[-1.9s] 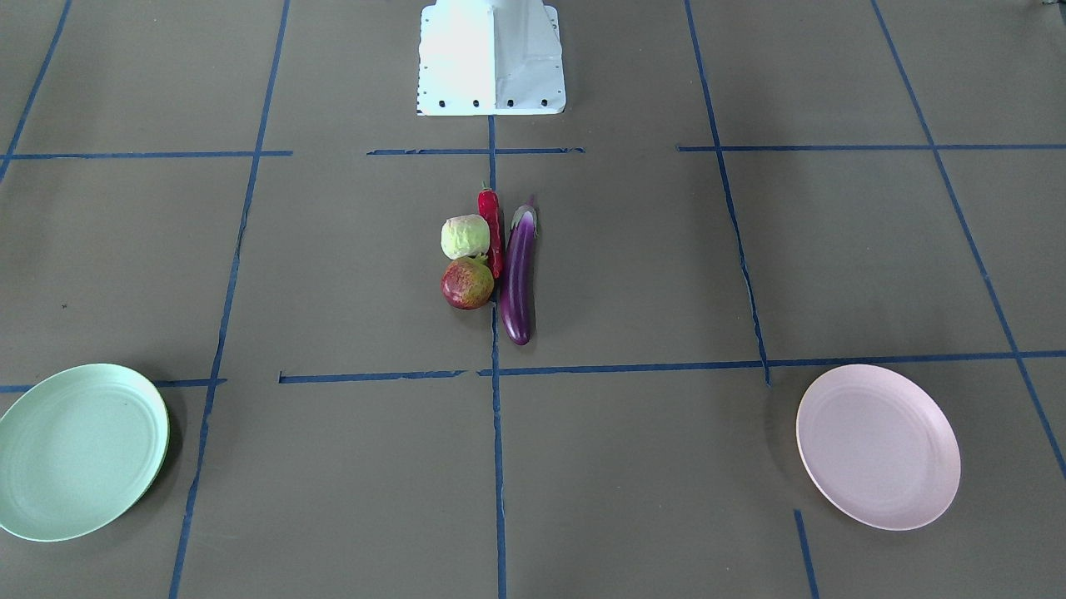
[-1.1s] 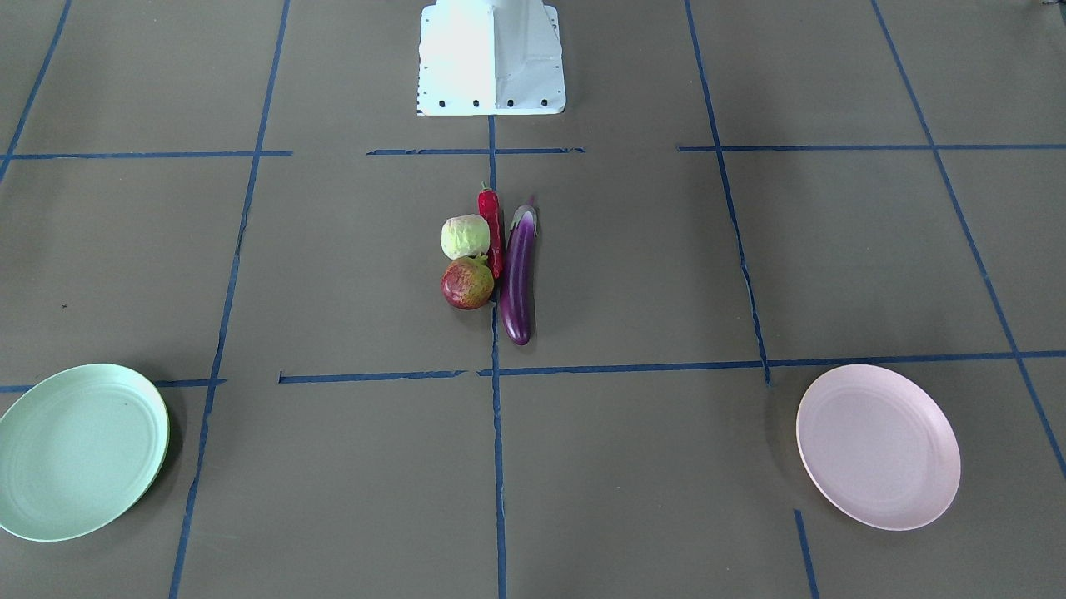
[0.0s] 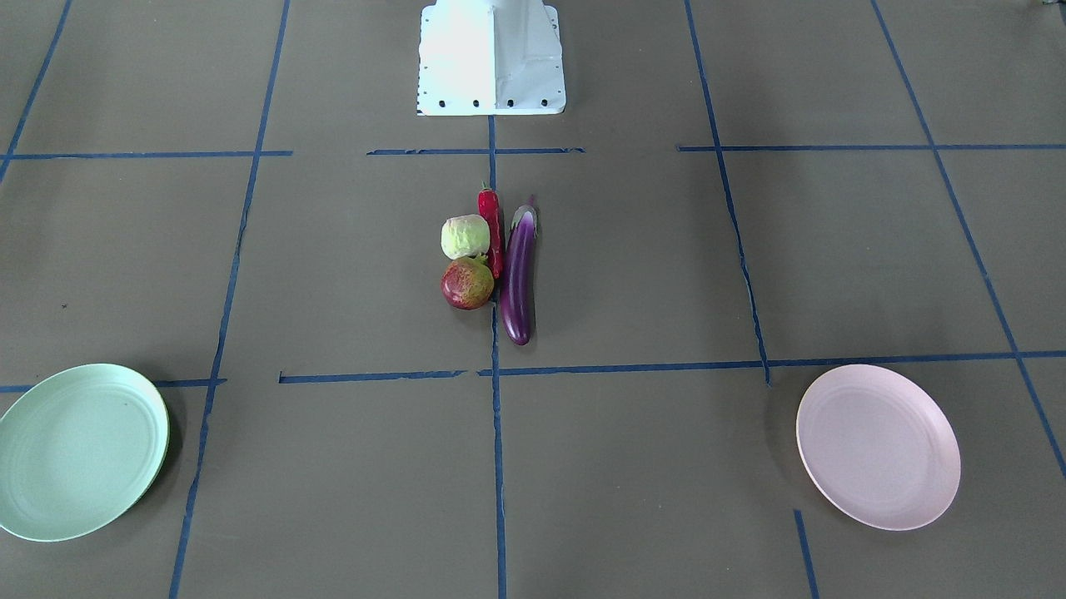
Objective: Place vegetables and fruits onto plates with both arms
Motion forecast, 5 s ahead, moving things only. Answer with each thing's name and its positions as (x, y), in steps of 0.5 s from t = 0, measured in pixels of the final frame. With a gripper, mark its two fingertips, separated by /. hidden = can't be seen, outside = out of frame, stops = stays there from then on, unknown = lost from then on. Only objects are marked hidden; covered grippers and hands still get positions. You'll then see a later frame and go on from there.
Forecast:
pale green round fruit: (465, 236) (465, 236) (465, 236) (465, 236) (465, 236) (465, 236) (465, 236) (465, 236) (412, 240) (347, 244) (265, 270)
robot's left gripper: outside outside outside outside outside outside outside outside/(1064, 145) outside/(1064, 145) outside/(1023, 169) (912, 237)/(856, 236)
robot's right gripper: outside outside (163, 245)/(109, 276) (380, 257)/(325, 282) (473, 244)/(412, 259) (497, 233)/(437, 240) (496, 231)/(437, 237) (492, 230)/(434, 232) (490, 239)/(437, 239) (427, 228)/(379, 226) (294, 259)/(240, 258)

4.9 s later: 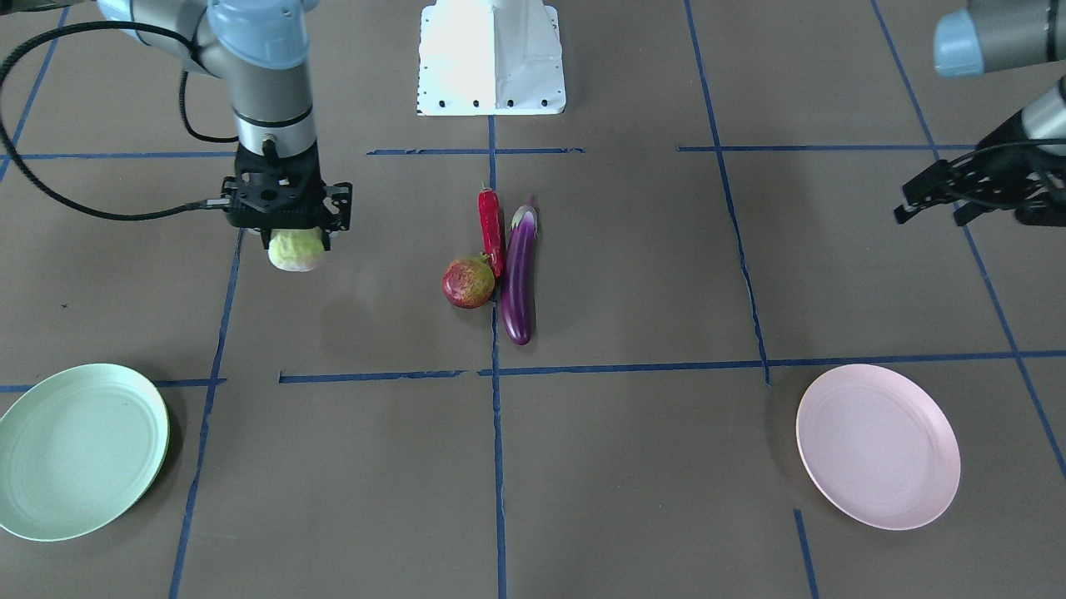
pale green round fruit: (296, 248) (157, 345) (55, 417) (51, 423) (47, 428) stops
purple eggplant: (518, 275) (518, 275) (518, 275) (518, 275) (518, 275) (519, 277) (596, 315) (738, 382) (838, 410) (884, 428) (894, 446)
robot's left gripper: (959, 220)/(903, 218) (749, 268)/(694, 270) (616, 255)/(560, 255) (574, 243)/(521, 231) (552, 240)/(507, 225) (540, 241)/(510, 231) (552, 264)/(532, 261) (690, 333)/(670, 338) (798, 358)/(784, 366) (835, 379)/(821, 387) (858, 400)/(844, 408)
robot's right gripper: (327, 247)/(274, 246) (172, 331)/(108, 331) (77, 422)/(10, 425) (80, 425)/outside (80, 415)/outside (136, 380)/(55, 394) (313, 311)/(246, 318) (433, 278)/(372, 278) (500, 284)/(444, 273) (492, 285)/(438, 267) (491, 281)/(438, 264)

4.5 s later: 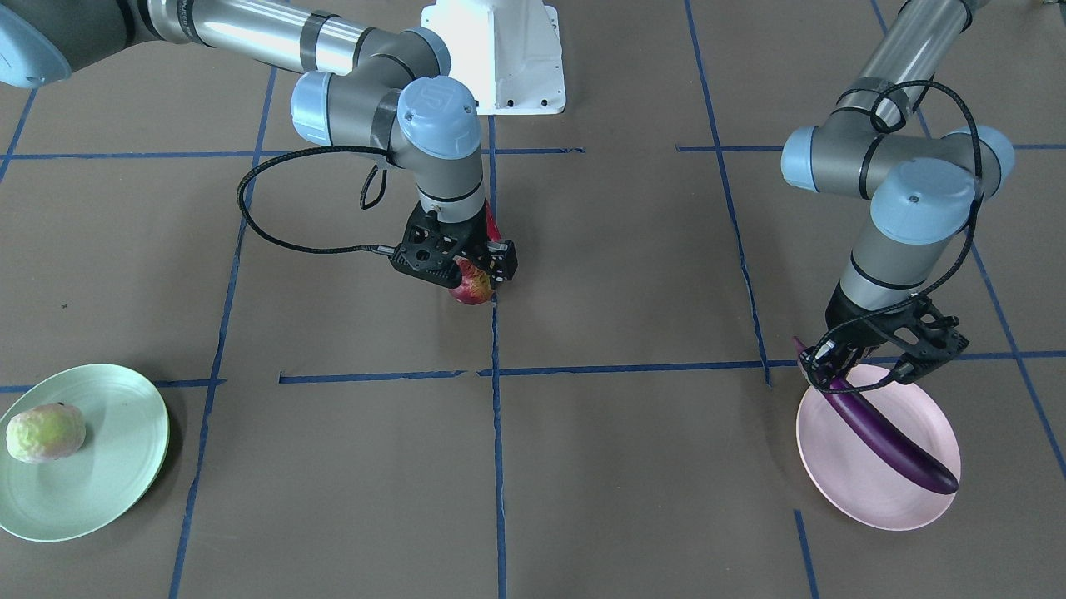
red pomegranate: (473, 280) (468, 278) (431, 288) (311, 333) (191, 377) (135, 415) (109, 449) (83, 483) (87, 481) (97, 471) (97, 471)
purple eggplant: (883, 426) (893, 444) (899, 458) (893, 459) stops
red chili pepper: (488, 231) (488, 231) (488, 231) (488, 231) (488, 231) (488, 231) (488, 231) (488, 231) (487, 232) (497, 238) (614, 300)
robot's left gripper: (834, 379)/(820, 386) (855, 397)/(841, 405) (871, 410)/(841, 425) (837, 399)/(786, 420) (697, 321)/(647, 335) (592, 273)/(537, 284) (548, 244)/(493, 254) (516, 229)/(464, 240) (503, 225)/(463, 235) (491, 231)/(476, 235) (530, 276)/(514, 280)
robot's right gripper: (493, 285)/(439, 268) (491, 281)/(438, 264) (488, 280)/(446, 267) (442, 301)/(395, 288) (254, 365)/(196, 358) (92, 426)/(24, 421) (83, 460)/(5, 457) (106, 444)/(26, 445) (139, 358)/(65, 365) (143, 331)/(68, 337) (139, 315)/(65, 322)

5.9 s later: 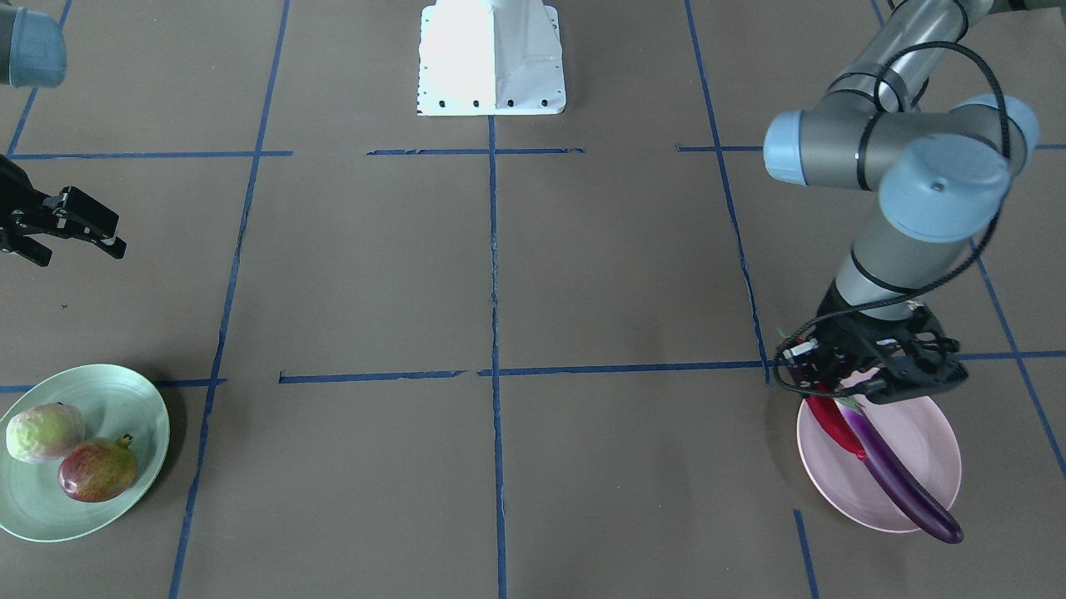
red chili pepper: (824, 409) (854, 422) (884, 434) (898, 440) (892, 439) stops
robot's left gripper: (820, 388)/(801, 391) (918, 411)/(899, 413) (957, 412)/(924, 416) (1000, 408)/(931, 413) outside/(1058, 384) outside outside outside outside outside/(1057, 220) outside/(1063, 220)
robot's right gripper: (121, 253)/(51, 260) (121, 251)/(51, 258) (122, 249)/(52, 256) (97, 243)/(27, 249) outside outside outside outside outside stops

